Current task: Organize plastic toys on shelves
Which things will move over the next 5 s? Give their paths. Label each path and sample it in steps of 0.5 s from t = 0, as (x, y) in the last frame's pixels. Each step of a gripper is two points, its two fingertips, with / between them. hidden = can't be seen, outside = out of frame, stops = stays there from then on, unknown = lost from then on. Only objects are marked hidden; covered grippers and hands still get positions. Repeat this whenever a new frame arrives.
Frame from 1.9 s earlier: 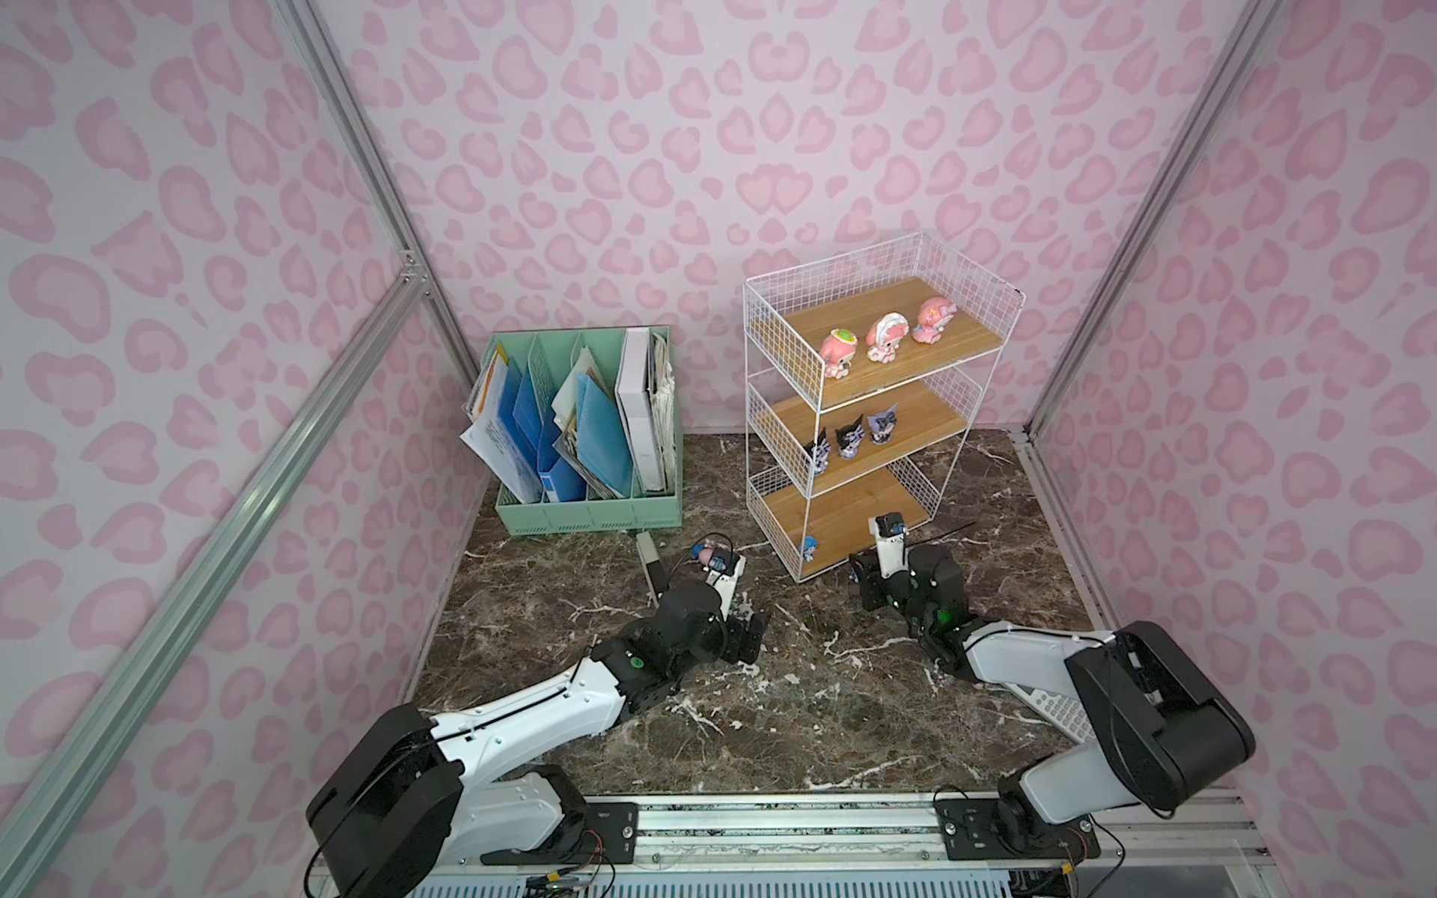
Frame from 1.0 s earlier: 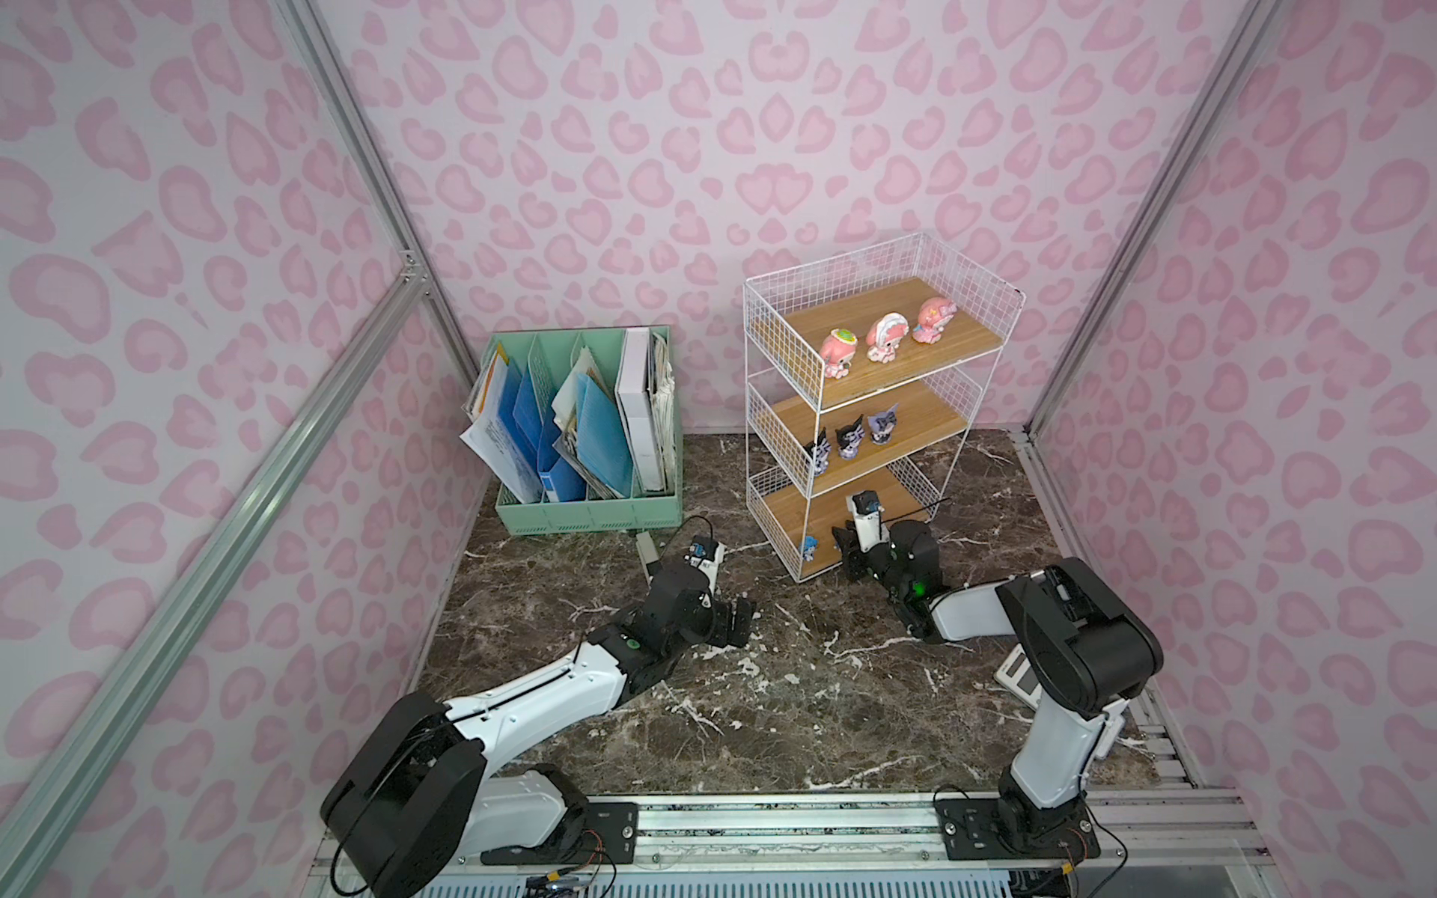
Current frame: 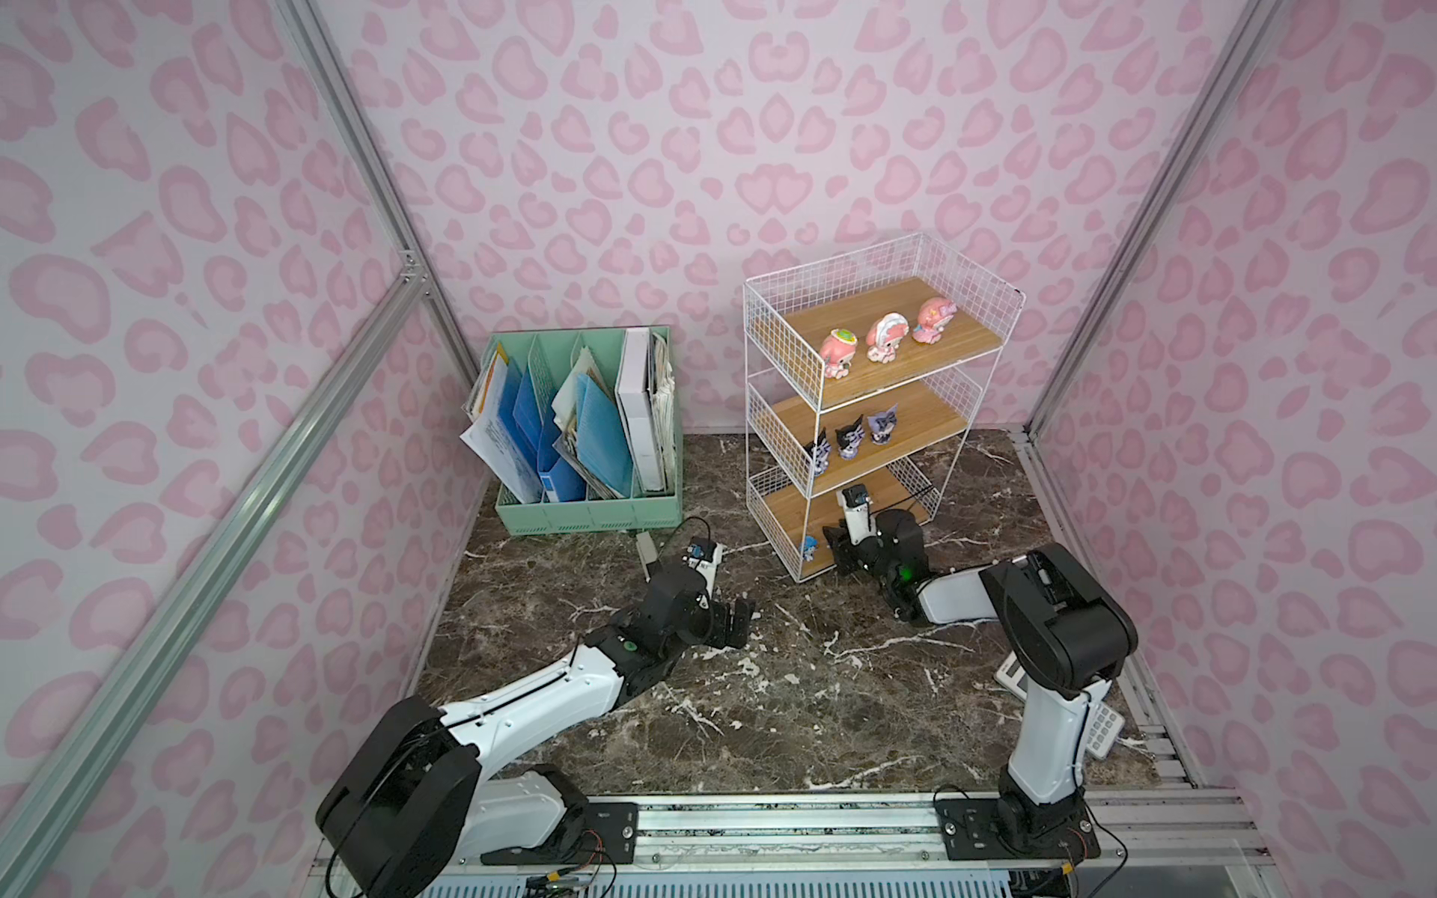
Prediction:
small pink and blue figurine: hidden hidden hidden (705, 557) (702, 565) (715, 613) (736, 640) (746, 641) (750, 640) (754, 642) hidden
robot's left gripper: (704, 588)/(755, 601) (705, 590)/(755, 603) (698, 571)/(742, 578) (699, 545)/(717, 545) (696, 540)/(710, 540) (706, 589)/(720, 587) (733, 618)/(746, 614) (729, 611)/(755, 603) (715, 611)/(739, 635) (738, 608)/(746, 642) (751, 619)/(751, 643)
robot's right gripper: (824, 529)/(840, 522) (826, 536)/(848, 527) (855, 551)/(884, 543) (868, 565)/(908, 553) (837, 596)/(882, 570) (830, 604)/(874, 577) (777, 672)/(809, 632) (771, 658)/(804, 617) (810, 638)/(848, 602) (821, 631)/(860, 597) (824, 629)/(864, 596)

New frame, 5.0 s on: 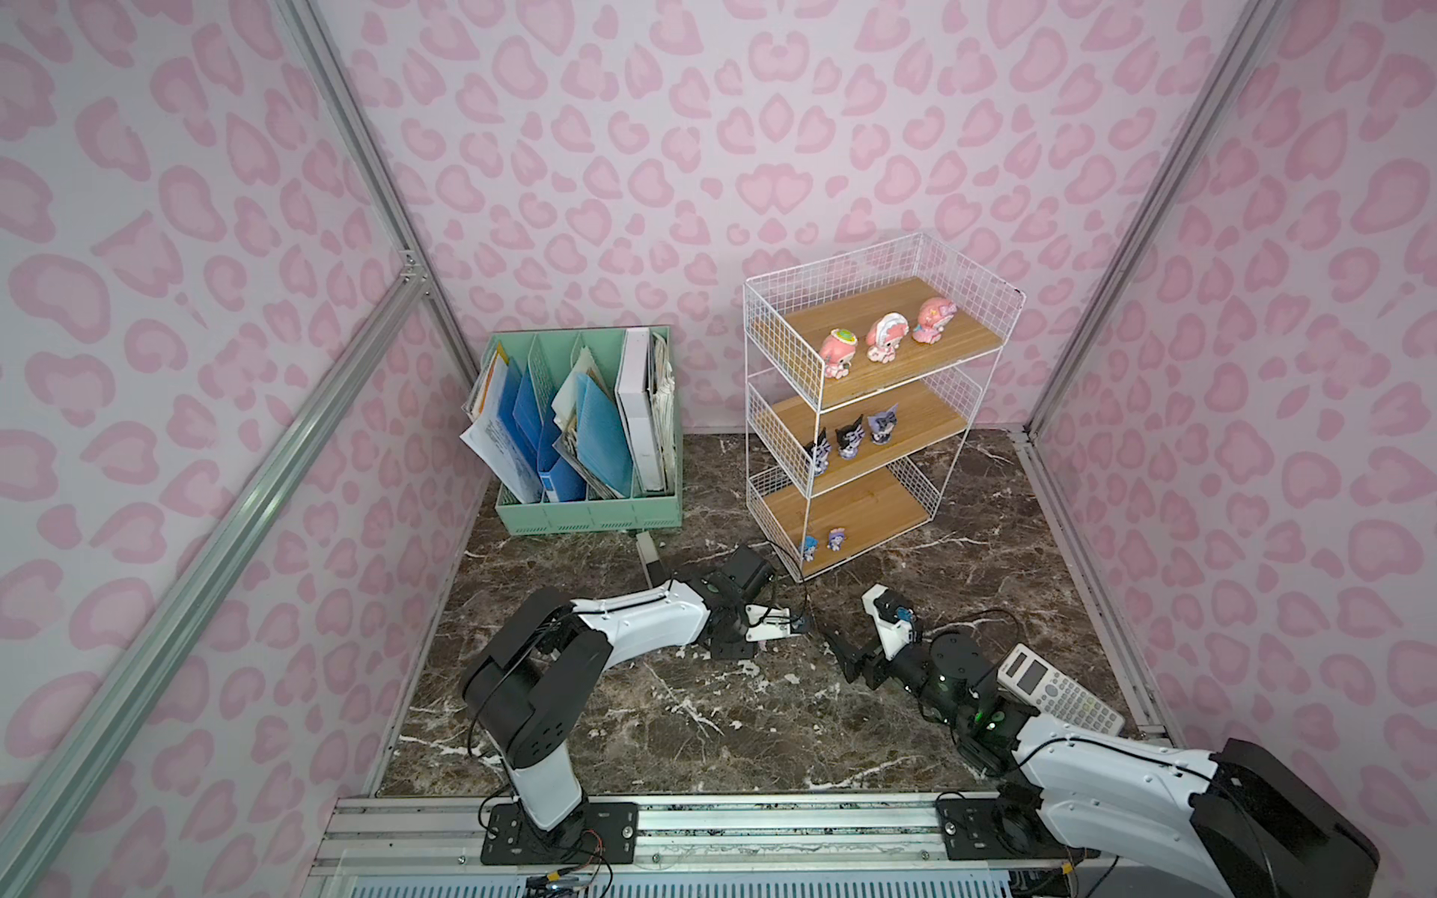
small pink and blue figurine: hidden hidden (776, 599) (783, 579) (782, 577) (786, 579) (803, 588) (842, 595) hidden hidden (885, 569)
robot's left gripper: (751, 619)/(751, 643) (746, 628)/(747, 641) (769, 597)/(775, 608) (777, 589)/(785, 598) (778, 590)/(786, 599) (779, 588)/(788, 597) (783, 586)/(800, 605) (767, 575)/(793, 596) (757, 580)/(784, 600) stops
robot's right gripper: (824, 629)/(864, 596) (826, 626)/(865, 594) (817, 585)/(851, 559) (773, 588)/(799, 568) (772, 579)/(790, 565) (776, 578)/(787, 569) (791, 572)/(802, 564) (844, 571)/(857, 568) (871, 551)/(884, 549) (874, 519)/(885, 518) (880, 527)/(894, 527)

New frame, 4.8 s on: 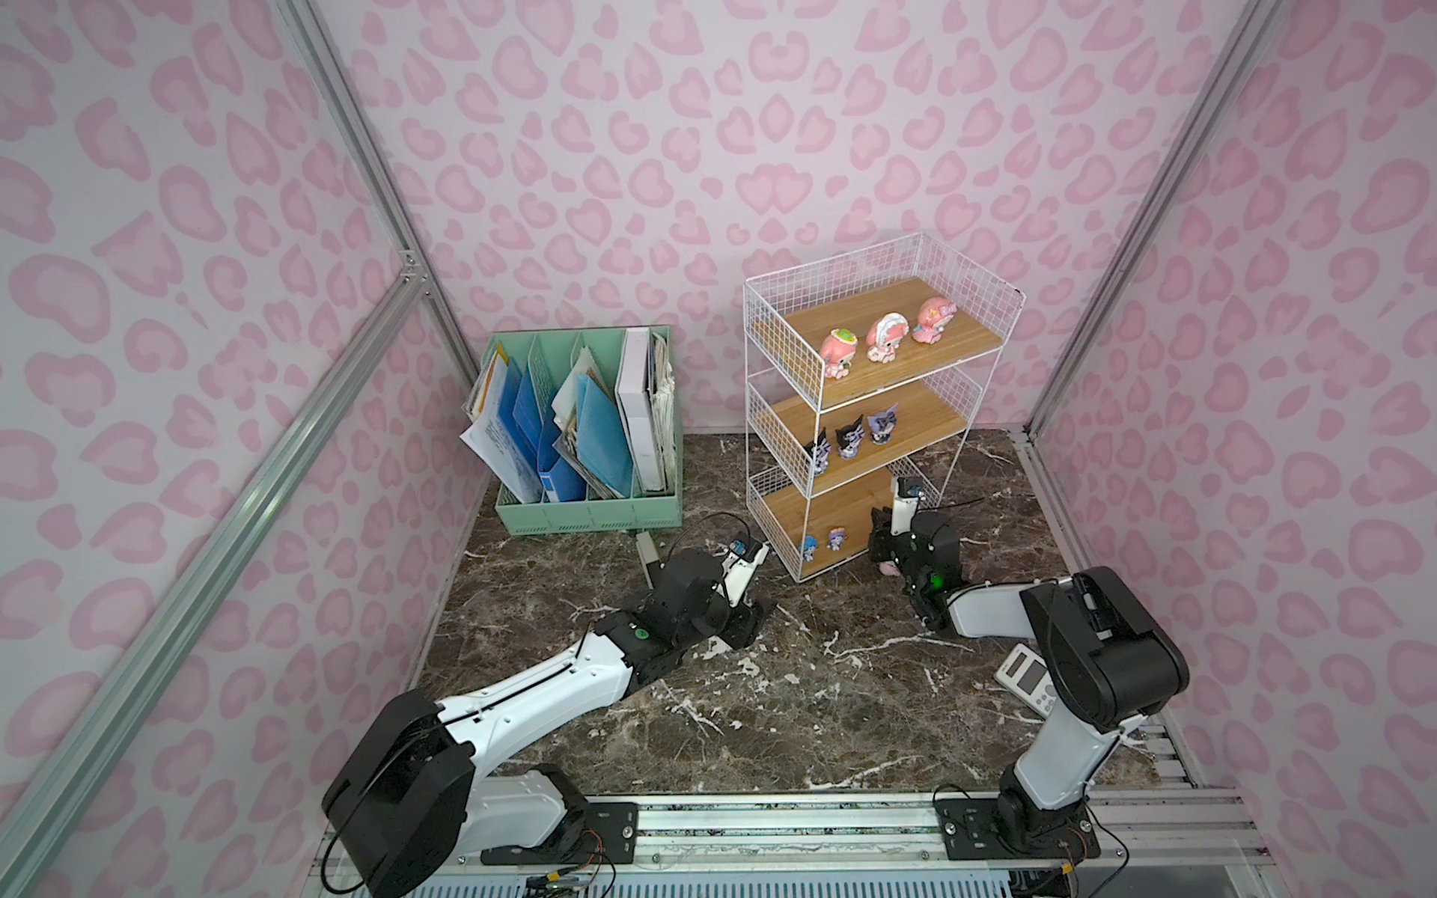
robot's left gripper: (749, 581)/(778, 602) (730, 578)/(776, 610) (697, 571)/(749, 592) (702, 573)/(753, 594) (702, 575)/(753, 596) (704, 579)/(754, 601) (695, 580)/(743, 605) (679, 580)/(730, 602) (643, 580)/(699, 594) (642, 581)/(698, 595) (660, 586)/(713, 603)
robot's right gripper: (874, 511)/(883, 510) (890, 546)/(911, 549) (886, 579)/(898, 583) (880, 578)/(890, 581) (874, 568)/(886, 572) (870, 574)/(879, 576) (829, 611)/(841, 608) (824, 642)/(836, 632) (824, 651)/(833, 637) (813, 660)/(829, 631) (812, 648)/(845, 620)

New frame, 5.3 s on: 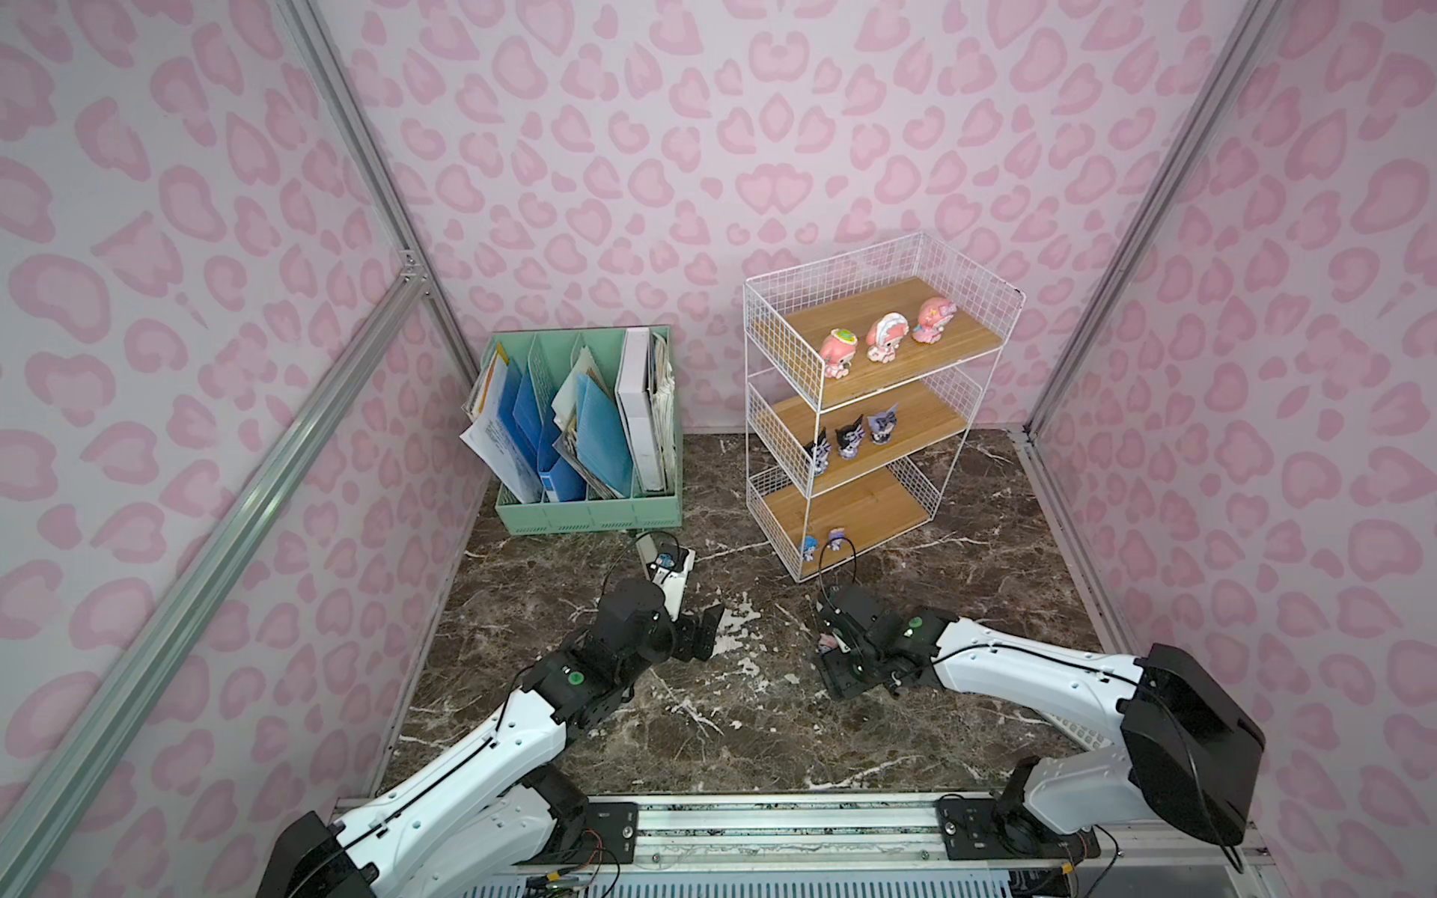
robot's left gripper: (673, 585)/(724, 605) (675, 586)/(725, 606) (686, 588)/(734, 613) (696, 591)/(742, 619) (702, 590)/(747, 619) (701, 589)/(747, 618) (701, 589)/(747, 618) (701, 589)/(746, 618) (724, 594)/(766, 626) (747, 587)/(786, 623) (748, 585)/(787, 622)
robot's right gripper: (823, 678)/(862, 659) (833, 667)/(873, 652) (839, 658)/(880, 645) (840, 658)/(881, 644) (815, 640)/(853, 633) (814, 638)/(848, 636) (815, 639)/(839, 637) (826, 638)/(845, 636) (863, 588)/(881, 588) (874, 540)/(890, 539) (864, 525)/(879, 523)

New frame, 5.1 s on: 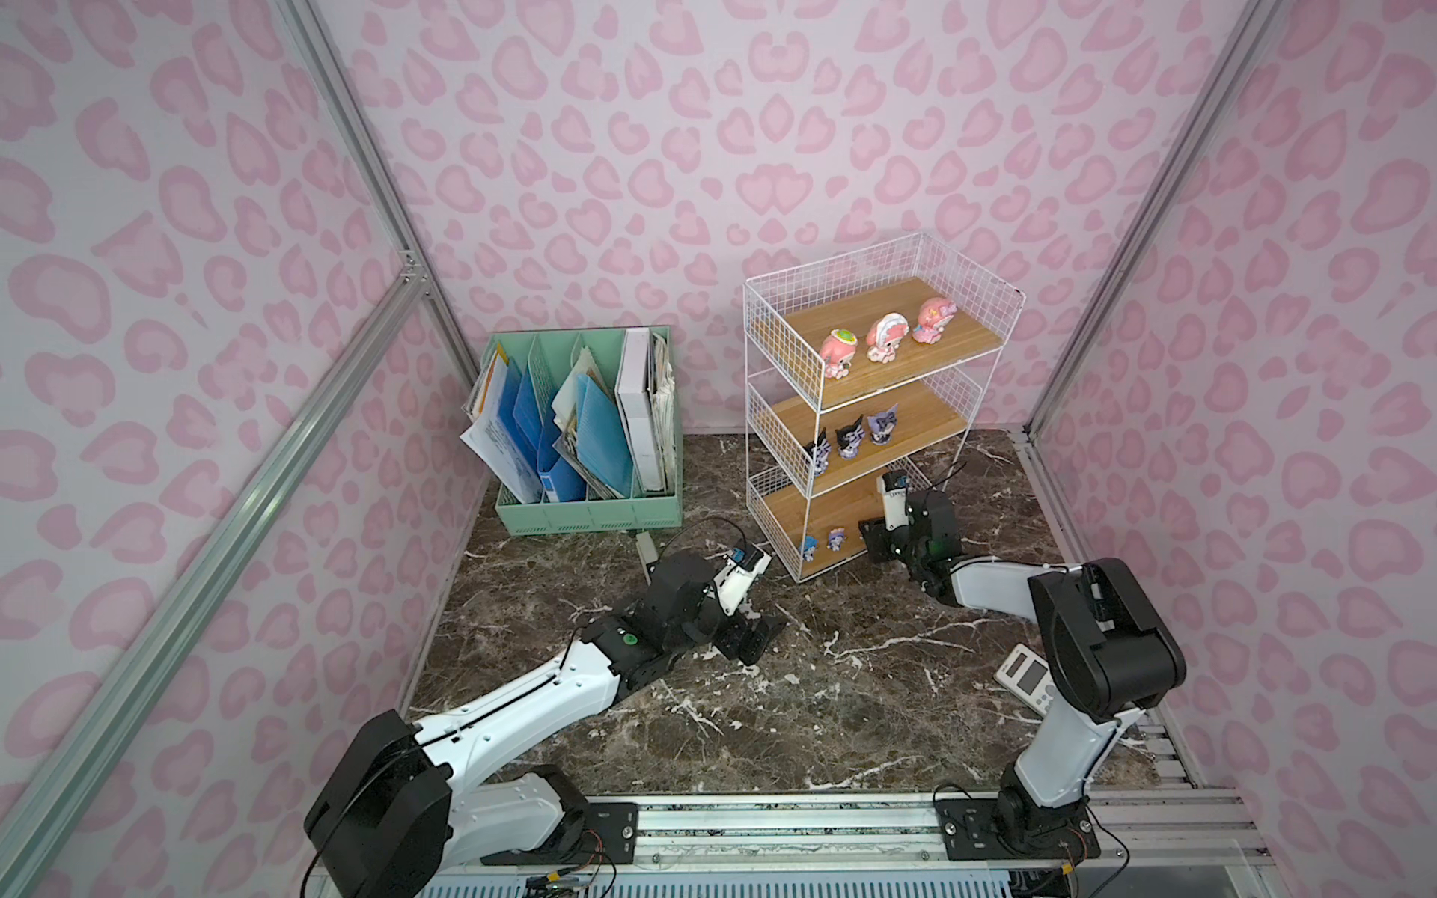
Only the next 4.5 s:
robot's left gripper: (748, 585)/(786, 621) (745, 586)/(784, 623) (745, 588)/(784, 624) (745, 588)/(784, 624) (745, 587)/(783, 624) (638, 567)/(694, 572) (529, 595)/(585, 576) (558, 551)/(611, 546) stops
robot's right gripper: (862, 524)/(877, 521) (857, 517)/(872, 514) (854, 518)/(869, 516) (850, 519)/(869, 515) (850, 519)/(881, 514) (928, 543)/(983, 550) (962, 573)/(1021, 583) (959, 563)/(1018, 568) (951, 543)/(1008, 544) (951, 544)/(1007, 544)

